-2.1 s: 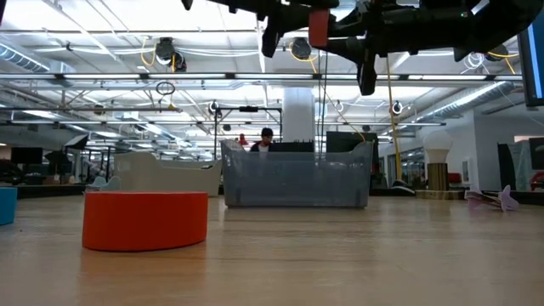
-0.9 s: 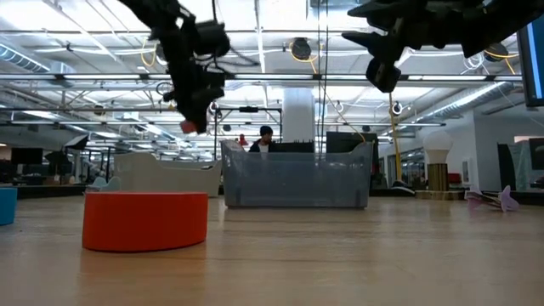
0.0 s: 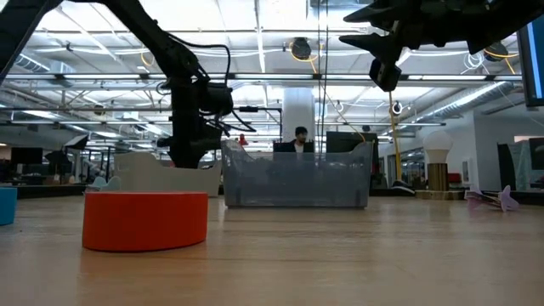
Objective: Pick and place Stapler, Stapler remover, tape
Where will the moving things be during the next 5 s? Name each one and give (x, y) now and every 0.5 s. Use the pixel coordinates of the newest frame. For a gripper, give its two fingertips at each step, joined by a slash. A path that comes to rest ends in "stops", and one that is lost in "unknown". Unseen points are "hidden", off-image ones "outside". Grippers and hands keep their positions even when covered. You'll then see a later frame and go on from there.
robot's left gripper: (188, 181)/(190, 182) (188, 181)/(192, 182) (189, 181)/(193, 182) (185, 178)/(195, 180) (200, 119)/(211, 114) (218, 78)/(226, 69) stops
robot's right gripper: (344, 24)/(341, 39) (344, 24)/(342, 39) (344, 24)/(342, 39) (344, 24)/(342, 39) (398, 24)/(394, 44) outside outside outside outside outside outside

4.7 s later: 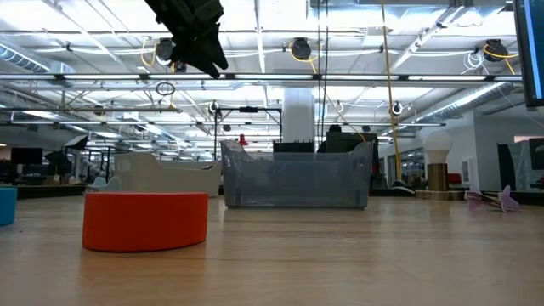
robot's left gripper: (220, 76)/(228, 69) (220, 76)/(228, 69) (220, 76)/(228, 69) (220, 76)/(228, 70) (220, 76)/(228, 70) (219, 76)/(228, 70) (220, 76)/(228, 70) (220, 75)/(228, 69) (228, 68)/(233, 56) stops

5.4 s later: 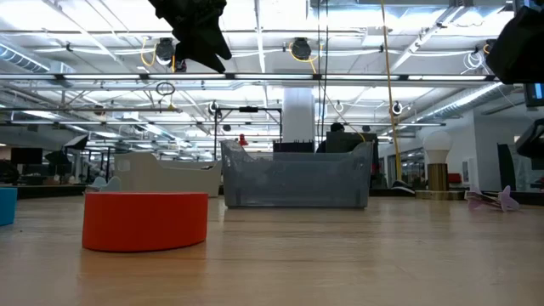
dark blue tape roll: hidden hidden hidden (536, 215) (538, 215) (541, 214) (541, 212) (521, 213) (509, 213) (443, 133) (384, 60)
robot's left gripper: (225, 70)/(231, 60) (225, 70)/(231, 60) (224, 71)/(231, 62) (224, 71)/(231, 62) (224, 71)/(231, 62) (224, 71)/(231, 62) (223, 72)/(230, 63) (223, 72)/(231, 63) (223, 72)/(231, 63) (224, 71)/(232, 61) (256, 18)/outside
robot's right gripper: outside outside outside outside outside outside outside outside outside (489, 171)/(484, 173) (345, 1)/(344, 4)

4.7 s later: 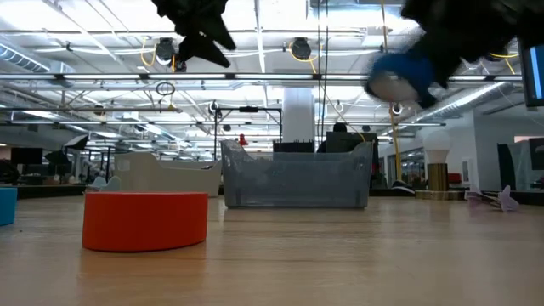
dark blue tape roll: (400, 79) (374, 48) (347, 16) (335, 6) (328, 13) (310, 43) (218, 93) hidden hidden hidden hidden
robot's left gripper: (229, 65)/(235, 52) outside outside outside outside (318, 21)/(318, 17) (225, 96)/(227, 95) (173, 139)/(175, 139) (166, 174)/(168, 174) (163, 182)/(167, 183) (157, 174)/(166, 177)
robot's right gripper: (407, 63)/(405, 67) outside outside outside outside (332, 10)/(329, 19) (333, 24)/(330, 36) (331, 29)/(328, 40) stops

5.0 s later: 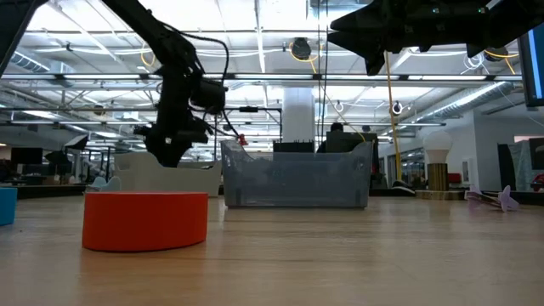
light blue tape roll: (7, 206) (7, 206) (7, 206) (7, 206) (7, 206) (11, 206) (24, 149) (68, 65) (147, 77) (160, 127) (152, 159)
robot's left gripper: (157, 174)/(166, 177) (173, 105)/(181, 100) (135, 51)/(127, 29) (48, 114)/(8, 104) (27, 169)/outside (0, 201)/outside (24, 209)/(15, 210) (139, 53)/(138, 48) (158, 68)/(160, 68) (158, 133)/(158, 134) (148, 154)/(149, 154)

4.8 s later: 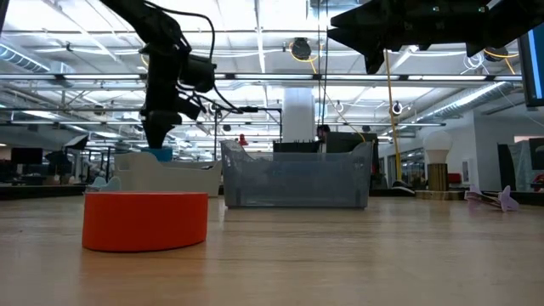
light blue tape roll: (157, 156) (143, 163) (134, 167) (134, 167) hidden hidden hidden hidden hidden hidden hidden
wide red-orange tape roll: (145, 221) (145, 221) (145, 221) (145, 221) (145, 221) (145, 221) (145, 221) (145, 221) (145, 221) (147, 220) (163, 155)
robot's left gripper: (154, 153)/(155, 154) (138, 157)/(138, 158) (134, 166)/(134, 167) (133, 166)/(133, 168) (130, 161)/(131, 165) (173, 115)/(177, 107) (175, 60)/(162, 39) (191, 95)/(169, 66) (197, 184)/(186, 178) (172, 208)/(156, 205) (160, 207)/(158, 206)
robot's right gripper: (330, 25)/(328, 35) (330, 26)/(328, 36) (330, 26)/(328, 36) (330, 26)/(328, 36) (330, 25)/(328, 36) (330, 26)/(328, 36) (331, 33)/(329, 43) (332, 39)/(330, 49) (334, 49)/(332, 58) (334, 51)/(332, 60) (335, 53)/(333, 63)

